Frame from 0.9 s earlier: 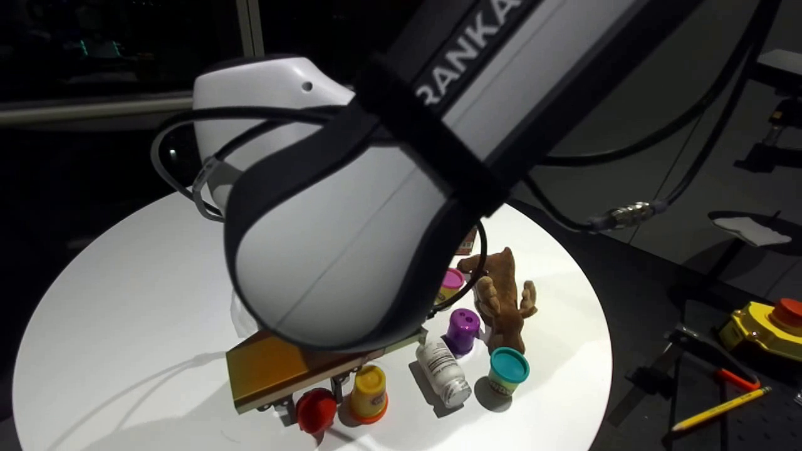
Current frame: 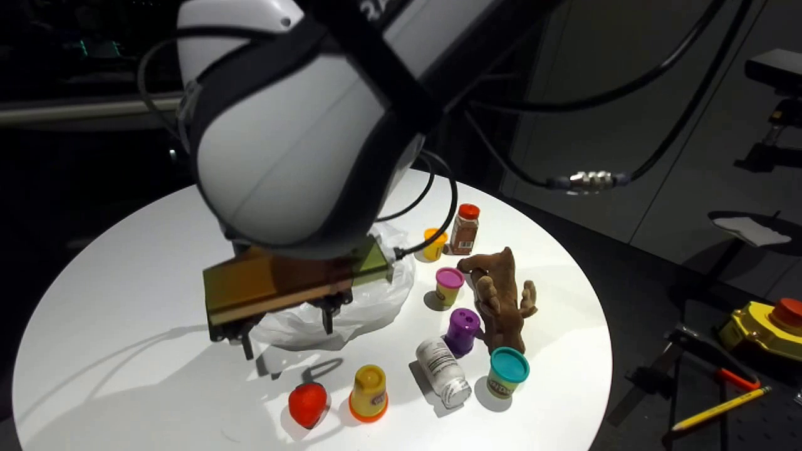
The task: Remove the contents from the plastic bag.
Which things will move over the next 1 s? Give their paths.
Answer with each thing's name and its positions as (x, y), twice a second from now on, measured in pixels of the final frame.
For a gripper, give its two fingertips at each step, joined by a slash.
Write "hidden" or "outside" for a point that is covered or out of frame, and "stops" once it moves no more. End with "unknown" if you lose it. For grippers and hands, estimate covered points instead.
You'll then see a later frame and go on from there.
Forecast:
gripper: (325, 328)/(253, 351) (395, 216)/(331, 234) (491, 172)/(437, 185)

